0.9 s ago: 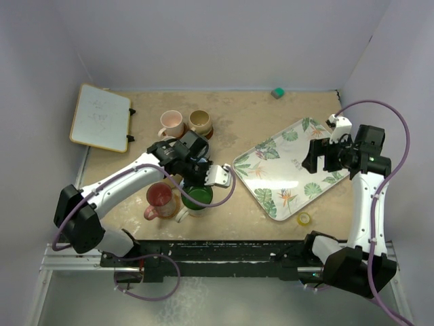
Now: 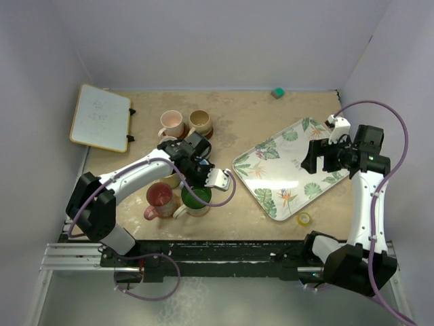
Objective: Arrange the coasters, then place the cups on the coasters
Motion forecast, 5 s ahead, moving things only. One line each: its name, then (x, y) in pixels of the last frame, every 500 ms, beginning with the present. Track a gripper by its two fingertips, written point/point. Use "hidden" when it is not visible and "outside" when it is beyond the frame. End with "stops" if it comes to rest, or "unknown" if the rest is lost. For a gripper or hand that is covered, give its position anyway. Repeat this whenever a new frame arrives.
robot's left gripper: (205, 186)/(205, 188) (205, 186)/(204, 188) (206, 186)/(206, 188) (206, 185)/(205, 189) (209, 179)/(207, 187) (192, 148)/(195, 168) (123, 117)/(150, 129) (101, 128)/(131, 129) (99, 138)/(128, 138) (102, 141)/(132, 142) (100, 141)/(131, 142)
robot's right gripper: (302, 164)/(324, 159) (302, 164)/(323, 159) (301, 164)/(323, 159) (301, 164)/(323, 159) (301, 164)/(323, 160) (293, 159)/(314, 151) (297, 150)/(320, 142) (303, 143)/(329, 137) (306, 153)/(334, 148) (309, 152)/(337, 147) (310, 152)/(339, 147)

